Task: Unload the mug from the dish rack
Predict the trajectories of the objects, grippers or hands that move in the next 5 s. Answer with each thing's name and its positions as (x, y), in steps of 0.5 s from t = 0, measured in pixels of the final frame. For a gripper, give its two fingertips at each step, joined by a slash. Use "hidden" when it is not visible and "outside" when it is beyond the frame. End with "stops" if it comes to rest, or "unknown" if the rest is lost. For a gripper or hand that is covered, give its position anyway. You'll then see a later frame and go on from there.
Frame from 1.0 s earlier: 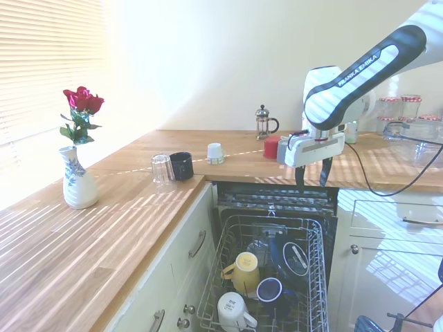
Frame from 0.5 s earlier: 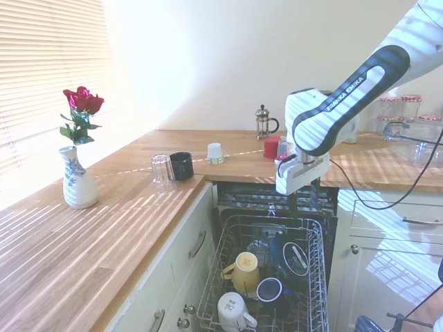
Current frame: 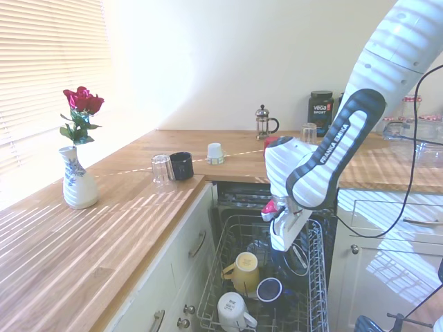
dark blue mug: (275, 298) (275, 298) (275, 298) (275, 298) (275, 298) (273, 299) (272, 299) (266, 289) (257, 262) (254, 222) (260, 178)
gripper: (304, 249)/(294, 267) (301, 280)/(295, 302) (296, 294)/(292, 317) (298, 290)/(295, 312) (290, 290)/(288, 310) (290, 301)/(290, 310) (290, 303)/(289, 306) (283, 292)/(283, 294) (271, 264)/(271, 265) (268, 221)/(268, 222) (275, 174)/(274, 175)

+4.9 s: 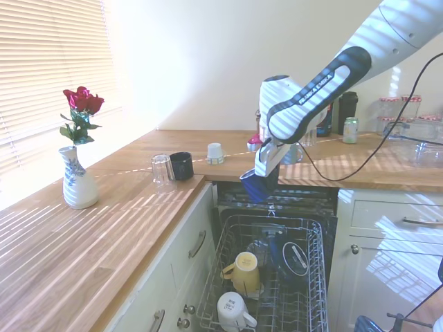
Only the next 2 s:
dark blue mug: (258, 185) (269, 151) (274, 159) (271, 159) (268, 160)
gripper: (273, 183)/(273, 184) (283, 155)/(283, 156) (286, 162)/(285, 163) (281, 168)/(280, 169) (278, 167)/(277, 168)

